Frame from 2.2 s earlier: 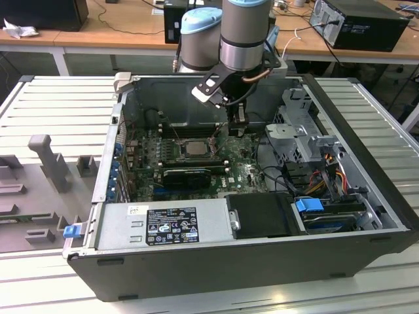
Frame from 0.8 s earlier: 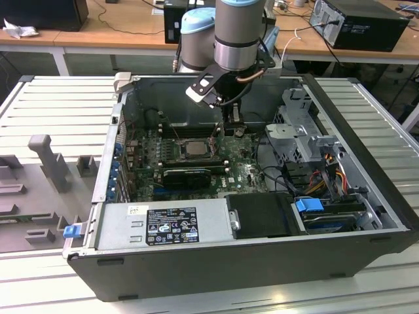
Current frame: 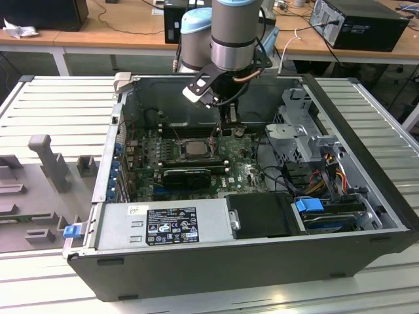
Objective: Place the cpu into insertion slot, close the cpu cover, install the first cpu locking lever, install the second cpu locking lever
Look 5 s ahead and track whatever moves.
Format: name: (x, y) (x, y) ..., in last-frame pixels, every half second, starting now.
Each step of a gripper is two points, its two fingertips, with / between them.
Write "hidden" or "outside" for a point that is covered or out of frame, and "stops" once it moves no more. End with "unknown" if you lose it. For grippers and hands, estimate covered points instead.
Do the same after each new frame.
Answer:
metal CPU socket cover: (214, 137) (213, 137) (212, 137) (211, 137) (210, 137) (206, 140) (203, 143) (199, 146) (196, 148) stops
gripper: (225, 135)/(225, 135) (223, 136)/(222, 135) (222, 136)/(222, 135) (220, 136)/(220, 135) (218, 136)/(218, 135) (217, 136)/(217, 135) stops

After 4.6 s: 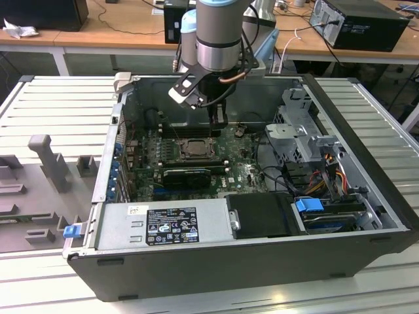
gripper: (215, 136)/(215, 136) (215, 136)/(215, 136) (214, 137)/(214, 136) (212, 139)/(212, 139) (210, 141)/(210, 141) (202, 141)/(202, 141) (198, 142)/(198, 141) (196, 142)/(196, 141) stops

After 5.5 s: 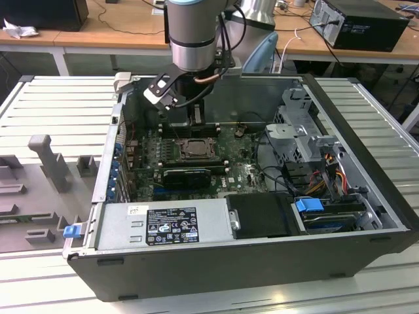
gripper: (196, 136)/(196, 136) (196, 131)/(196, 131) (196, 127)/(196, 126) (197, 125)/(196, 124) stops

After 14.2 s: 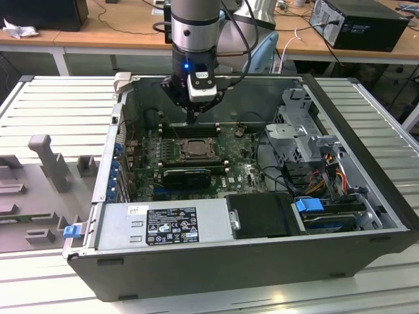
gripper: (192, 123)/(191, 123) (191, 123)/(191, 123) (191, 123)/(191, 123) (191, 123)/(191, 123) (191, 123)/(191, 123) (190, 123)/(190, 123) (190, 123)/(190, 123) (189, 124)/(189, 124) (184, 124)/(184, 124) stops

